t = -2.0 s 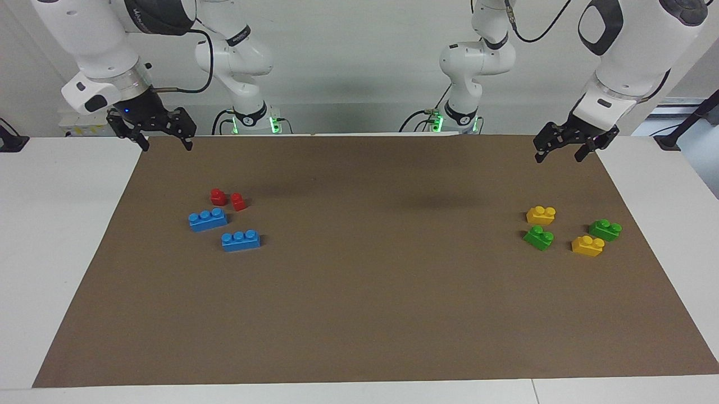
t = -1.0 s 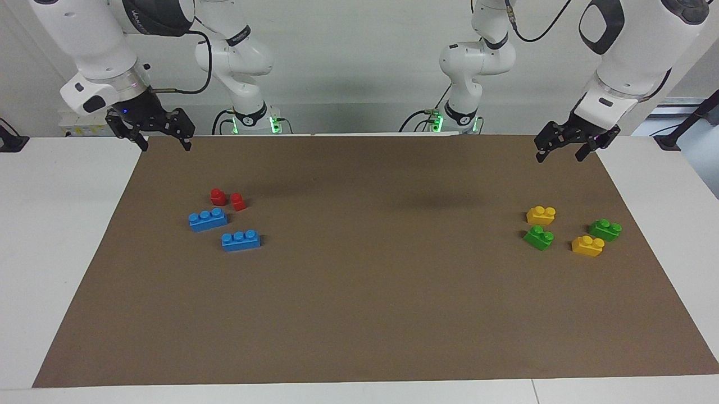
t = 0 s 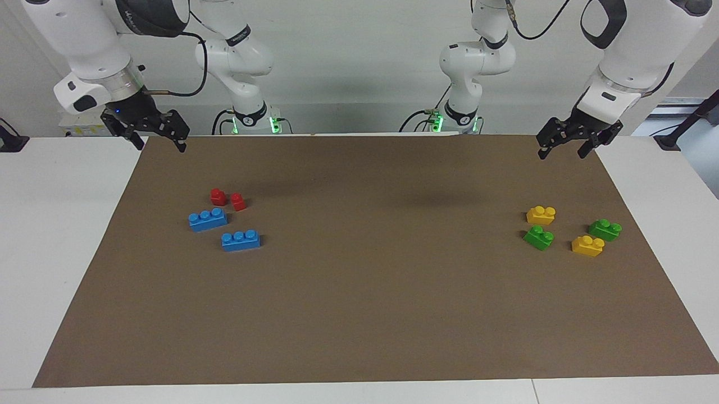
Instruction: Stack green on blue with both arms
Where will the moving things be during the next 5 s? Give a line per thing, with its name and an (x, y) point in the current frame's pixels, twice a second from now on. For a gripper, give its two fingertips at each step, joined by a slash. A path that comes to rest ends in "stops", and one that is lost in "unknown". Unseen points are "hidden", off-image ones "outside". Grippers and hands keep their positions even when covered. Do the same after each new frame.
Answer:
robot's left gripper: (545, 156)/(581, 154) (544, 156)/(580, 154) (544, 166)/(574, 158) (543, 180)/(561, 162) (549, 197)/(562, 176) (553, 210)/(563, 188) (554, 228)/(560, 205) (554, 245)/(558, 221) (546, 253)/(553, 230) stops
robot's right gripper: (142, 148)/(181, 151) (148, 161)/(183, 168) (171, 186)/(198, 199) (188, 193)/(209, 209) (199, 196)/(215, 216) (200, 204)/(214, 225) (203, 209)/(216, 231) (211, 213)/(216, 239) (211, 216)/(212, 244) (215, 218)/(216, 246) (221, 221)/(220, 249)

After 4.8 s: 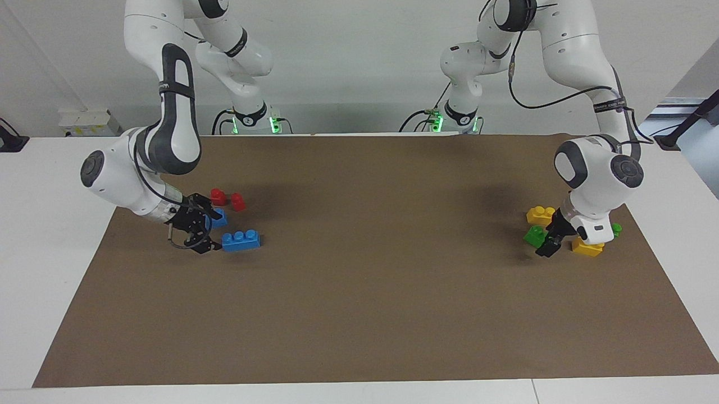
long blue brick: (240, 240) (240, 240) (240, 240) (240, 240) (240, 240) (241, 239) (247, 231) (298, 211) (336, 206) (357, 205) (371, 203)
green brick: (538, 237) (537, 236) (536, 236) (536, 237) (535, 239) (527, 238) (489, 222) (457, 211) (442, 207) (424, 201) (408, 194)
robot's left gripper: (542, 253)/(551, 231) (541, 253)/(550, 231) (541, 249)/(545, 239) (541, 248)/(545, 240) (543, 251)/(545, 243) (537, 249)/(535, 239) (497, 233)/(495, 223) (466, 219)/(463, 209) (448, 214)/(445, 204) (432, 208)/(429, 199) (414, 203)/(412, 194)
robot's right gripper: (220, 220)/(220, 247) (222, 224)/(221, 251) (226, 227)/(225, 254) (227, 227)/(225, 254) (229, 230)/(228, 252) (230, 237)/(230, 246) (230, 232)/(231, 242) (287, 209)/(290, 219) (337, 203)/(338, 213) (350, 202)/(351, 211) (364, 199)/(364, 207)

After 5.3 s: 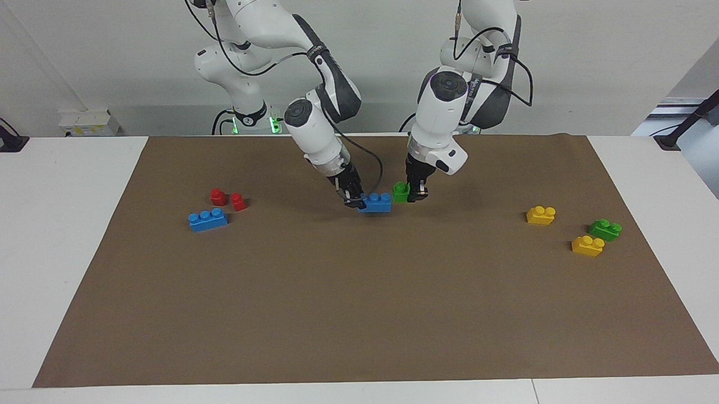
green brick: (402, 192) (395, 190) (386, 189) (383, 189) (380, 189) (378, 192) (376, 194) (378, 198) stops
robot's left gripper: (412, 202)/(410, 193) (407, 200)/(405, 191) (395, 198)/(393, 189) (393, 199)/(392, 190) (389, 199)/(388, 191) (387, 202)/(386, 194) (385, 203)/(383, 195) (387, 207)/(386, 199) (386, 210)/(385, 202) (397, 220)/(395, 199) (423, 225)/(419, 202)

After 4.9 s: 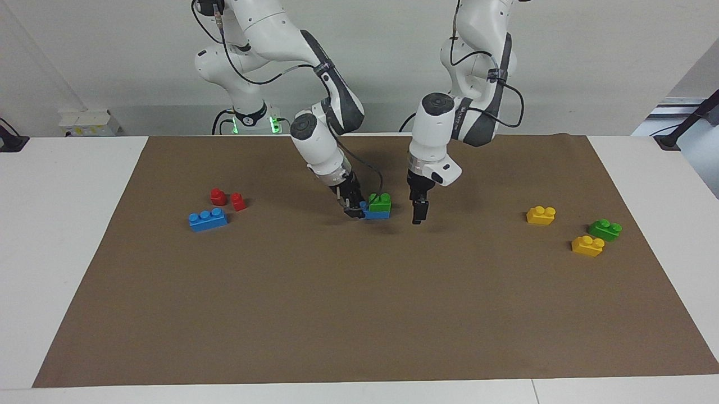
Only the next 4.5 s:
robot's left gripper: (418, 224)/(414, 202) (459, 230)/(455, 206) (485, 227)/(488, 202) (504, 220)/(521, 200) (520, 208)/(550, 198) (527, 196)/(562, 191) (529, 187)/(566, 184) stops
robot's right gripper: (363, 204)/(363, 217) (352, 203)/(352, 226) (319, 210)/(322, 232) (259, 210)/(274, 227) (217, 195)/(245, 204) (190, 186)/(224, 190) (176, 152)/(213, 155) (176, 146)/(213, 147) (168, 148)/(207, 148) (162, 149)/(202, 149)

